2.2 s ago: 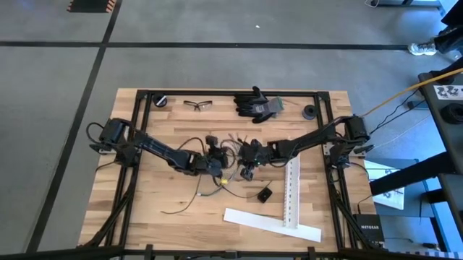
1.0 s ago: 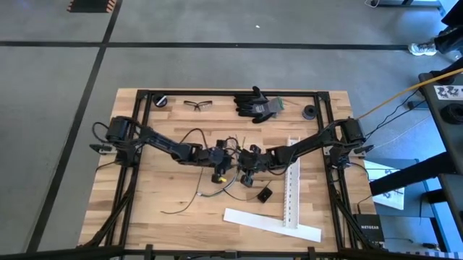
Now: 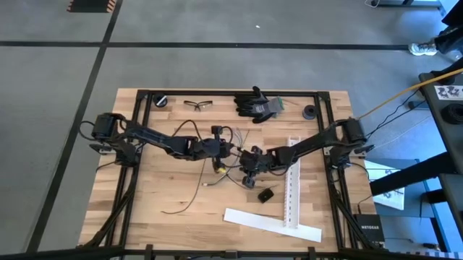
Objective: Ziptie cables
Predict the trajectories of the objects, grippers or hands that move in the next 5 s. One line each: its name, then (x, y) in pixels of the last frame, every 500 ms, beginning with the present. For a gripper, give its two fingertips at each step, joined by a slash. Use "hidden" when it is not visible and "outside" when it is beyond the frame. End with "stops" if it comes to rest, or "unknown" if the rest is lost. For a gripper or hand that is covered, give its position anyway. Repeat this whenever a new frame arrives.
white slotted cable duct: (292, 183) (292, 183) (292, 183) (292, 183) (292, 183) (292, 183) (292, 183) (288, 176) (280, 170) (276, 167) (276, 165)
black zip tie: (237, 147) (237, 147) (237, 148) (236, 149) (236, 149) (236, 153) (237, 156) (237, 157) stops
robot's left gripper: (233, 144)/(233, 144) (233, 147)/(233, 147) (233, 145)/(233, 145) (220, 128)/(220, 128) (209, 135)/(211, 139) (204, 152)/(206, 160) (201, 155)/(202, 162) (201, 157)/(203, 164) (202, 159)/(203, 166) (203, 158)/(204, 165) (218, 177)/(217, 188)
robot's right gripper: (239, 169)/(239, 169) (237, 151)/(239, 146) (236, 151)/(236, 151) (243, 159)/(244, 159) (241, 161)/(242, 158) (264, 157)/(268, 148) (283, 169)/(290, 163) (279, 171)/(280, 169) (265, 173)/(265, 173) (264, 175)/(264, 175) (265, 170)/(265, 170)

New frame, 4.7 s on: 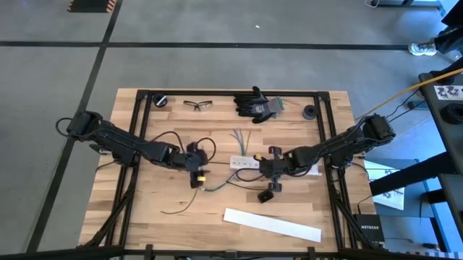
white slotted cable duct: (276, 165) (276, 164) (279, 164) (272, 168) (263, 172) stops
bundle of coloured wires: (236, 166) (234, 166) (232, 165) (220, 154) (212, 150) (211, 150) (211, 151) (211, 152) (219, 147) (244, 160) (263, 172)
black zip tie: (249, 187) (249, 187) (245, 188) (219, 183) (202, 182) (200, 182) (199, 182) (200, 182) (208, 178) (226, 189) (244, 199)
black zip tie: (236, 160) (235, 159) (234, 157) (218, 148) (214, 146) (214, 147) (214, 147) (214, 148) (223, 147) (249, 158) (262, 168)
robot's left gripper: (208, 163)/(210, 171) (219, 180)/(218, 191) (215, 182)/(215, 183) (187, 162)/(187, 162) (186, 155)/(186, 155) (187, 155)/(187, 155) (187, 155)/(187, 155) (188, 155)/(188, 155) (190, 153)/(190, 153) (213, 162)/(213, 162) (227, 172)/(227, 172)
robot's right gripper: (264, 172)/(264, 172) (265, 169)/(265, 169) (266, 168)/(266, 168) (267, 173)/(267, 173) (249, 179)/(249, 179) (241, 170)/(241, 159) (218, 157)/(219, 147) (216, 152)/(217, 146) (227, 142)/(227, 142) (259, 160)/(259, 160) (281, 172)/(281, 172)

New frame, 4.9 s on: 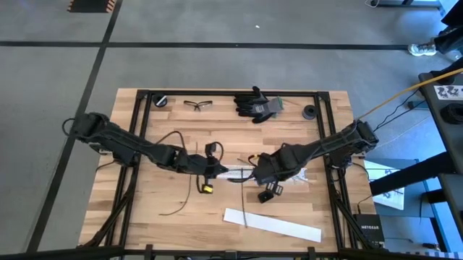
white slotted cable duct: (261, 173) (261, 173) (261, 173) (260, 172) (254, 164) (248, 160) stops
bundle of coloured wires: (263, 172) (263, 174) (262, 173) (260, 172) (254, 163) (248, 159) stops
curved black zip tie: (188, 188) (188, 188) (188, 188) (188, 188) (188, 188) (188, 188) (188, 188) (188, 188) (189, 189) (184, 221) (170, 244)
black zip tie: (243, 198) (250, 205) (247, 205) (235, 203) (235, 191) (229, 176) (225, 167) stops
black zip tie: (262, 168) (263, 171) (259, 171) (258, 169) (253, 161) (249, 158) stops
robot's left gripper: (226, 170)/(226, 170) (226, 173)/(226, 173) (227, 172)/(227, 172) (227, 169)/(226, 176) (214, 167)/(213, 176) (211, 166)/(210, 175) (193, 167)/(194, 175) (182, 200)/(183, 208) (177, 211)/(177, 212) (163, 246)/(163, 246) outside
robot's right gripper: (279, 172)/(279, 172) (284, 175)/(284, 175) (277, 175)/(278, 172) (275, 180)/(277, 168) (261, 174)/(264, 163) (257, 173)/(258, 159) (257, 184)/(259, 171) (258, 197)/(259, 184) (258, 198)/(260, 185) (257, 198)/(260, 185) (256, 202)/(259, 189)

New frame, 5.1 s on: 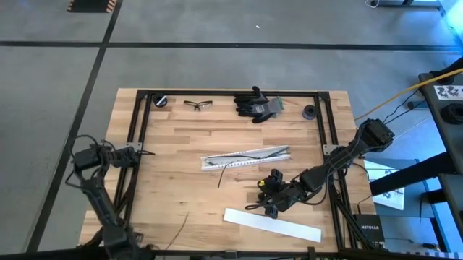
white slotted cable duct: (246, 157) (246, 157) (246, 157) (246, 157) (246, 157) (246, 157) (246, 157) (246, 157) (245, 159) (243, 166) (240, 173)
bundle of coloured wires: (247, 157) (247, 157) (247, 157) (247, 157) (247, 157) (247, 157) (247, 157) (247, 157) (246, 158) (244, 165) (241, 173)
curved black zip tie: (166, 248) (161, 243) (198, 236) hidden hidden (192, 120) (195, 134) (198, 137) stops
black zip tie: (225, 167) (225, 167) (225, 167) (225, 167) (225, 167) (225, 167) (225, 167) (225, 167) (224, 168) (219, 173) (214, 178)
black zip tie: (247, 157) (247, 157) (247, 157) (247, 157) (247, 157) (247, 157) (247, 157) (247, 157) (246, 158) (245, 166) (244, 174)
robot's left gripper: outside (123, 251)/(123, 251) (161, 229)/(161, 229) (186, 163)/(186, 163) (182, 114)/(182, 114) (187, 128)/(187, 128) (190, 128)/(192, 136) (215, 150)/(215, 160) (219, 157)/(218, 167) (215, 162)/(214, 171) (205, 174)/(205, 175)
robot's right gripper: (256, 202)/(259, 189) (255, 199)/(258, 186) (255, 199)/(258, 186) (255, 199)/(258, 186) (255, 199)/(258, 185) (254, 195)/(258, 181) (253, 191)/(257, 178) (253, 191)/(257, 178) (253, 190)/(257, 177) (253, 192)/(257, 178) (254, 195)/(257, 181)

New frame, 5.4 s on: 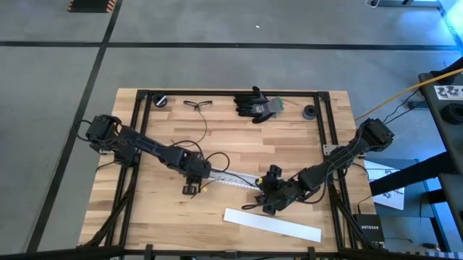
black zip tie: (211, 182) (210, 179) (209, 178) (209, 178) (209, 179) (209, 179) (209, 179) (209, 179) (209, 179) (208, 178) (201, 180)
robot's left gripper: (200, 177)/(199, 179) (198, 170)/(197, 180) (199, 158)/(197, 169) (202, 178)/(199, 190) (201, 185)/(199, 197) (200, 186)/(197, 198) (200, 186)/(198, 198) (200, 186)/(198, 198) (202, 187)/(200, 199) (223, 177)/(220, 189) (238, 171)/(233, 185)
robot's right gripper: (255, 197)/(258, 183) (255, 196)/(258, 182) (264, 202)/(266, 187) (264, 228)/(266, 212) (242, 231)/(244, 216) (240, 225)/(242, 211) (238, 223)/(240, 210) (238, 221)/(241, 210) (234, 225)/(236, 214) (231, 227)/(233, 216) (231, 228)/(233, 217)

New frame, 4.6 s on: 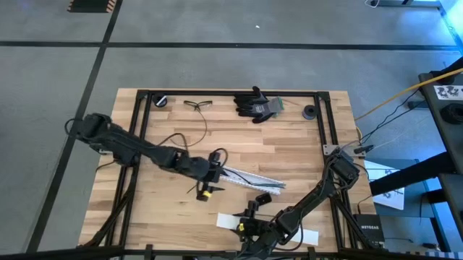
white slotted cable duct: (237, 177) (230, 178) (222, 178) (214, 179) (215, 182) (216, 186) (214, 186) (211, 185) (198, 181) (195, 181) (195, 177)
flat white duct cover: (267, 229) (271, 226) (276, 224) (280, 221) (287, 213) (294, 205) (296, 203) (295, 205) (293, 205) stops
bundle of coloured wires: (239, 176) (231, 177) (224, 178) (217, 178) (218, 182) (218, 185) (216, 186) (213, 184) (201, 181) (198, 180) (198, 176)
black zip tie: (208, 178) (199, 180) (190, 183) (182, 186) (182, 188) (183, 190) (181, 191) (177, 190) (162, 188) (159, 187) (172, 165)
black zip tie: (242, 178) (234, 178) (227, 179) (219, 180) (220, 183) (220, 187) (218, 187) (215, 186) (203, 181) (200, 181) (200, 177)
robot's left gripper: (228, 176)/(224, 188) (238, 171)/(233, 185) (228, 169)/(225, 180) (202, 175)/(200, 185) (207, 183)/(205, 195) (233, 184)/(228, 199) (243, 188)/(239, 202) (229, 183)/(226, 193) (212, 180)/(210, 192) (229, 176)/(227, 189) (235, 176)/(233, 189)
robot's right gripper: (231, 227)/(233, 216) (231, 228)/(233, 217) (231, 226)/(234, 215) (240, 217)/(243, 206) (249, 203)/(252, 192) (255, 195)/(259, 184) stops

